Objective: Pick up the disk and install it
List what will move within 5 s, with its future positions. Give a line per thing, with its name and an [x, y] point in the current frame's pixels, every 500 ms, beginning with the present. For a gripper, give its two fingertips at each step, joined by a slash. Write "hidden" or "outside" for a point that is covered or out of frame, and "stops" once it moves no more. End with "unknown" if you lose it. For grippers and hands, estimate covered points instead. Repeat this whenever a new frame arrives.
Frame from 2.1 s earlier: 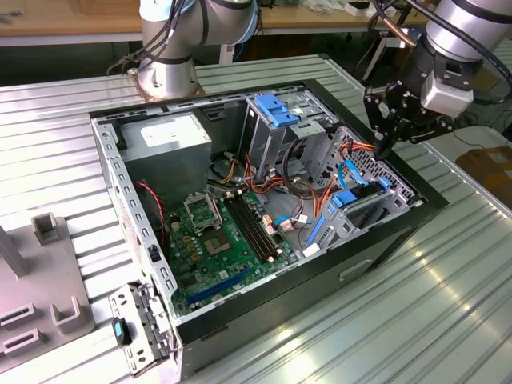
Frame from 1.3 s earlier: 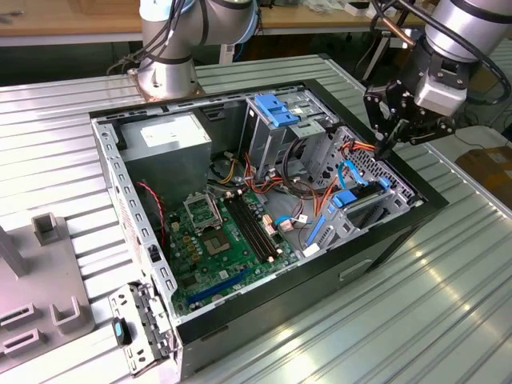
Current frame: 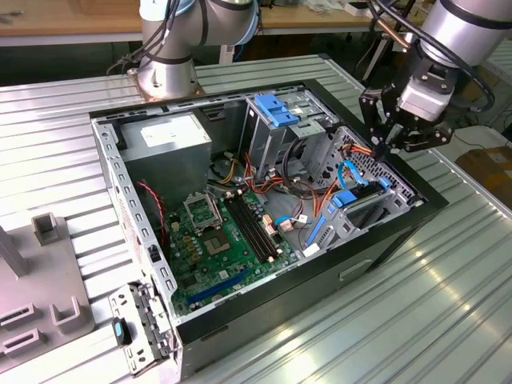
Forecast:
black power cable connector: [376, 158] [376, 159] [376, 161] [376, 162] [375, 163] [375, 164] [374, 166] [373, 170] [372, 174] [371, 178] [371, 180]
gripper: [378, 153]/[382, 155] [378, 156]/[382, 159] [379, 158]/[383, 160] [379, 159]/[383, 161] [378, 159]/[382, 162] [377, 160]/[381, 163] [376, 160]/[379, 163] [378, 165]/[382, 168] [373, 171]/[377, 174] [374, 175]/[377, 178] [373, 175]/[376, 178]

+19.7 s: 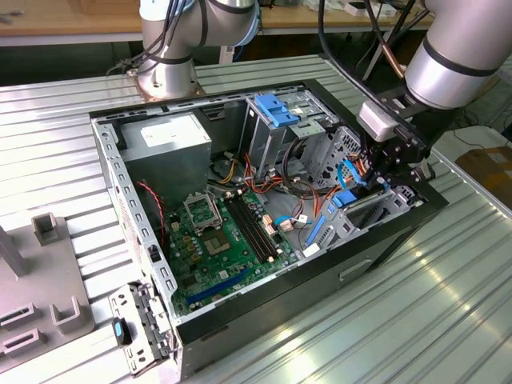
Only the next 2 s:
gripper: [369, 180]/[372, 183] [368, 180]/[373, 185] [371, 172]/[377, 179] [375, 165]/[382, 172] [369, 158]/[375, 165]

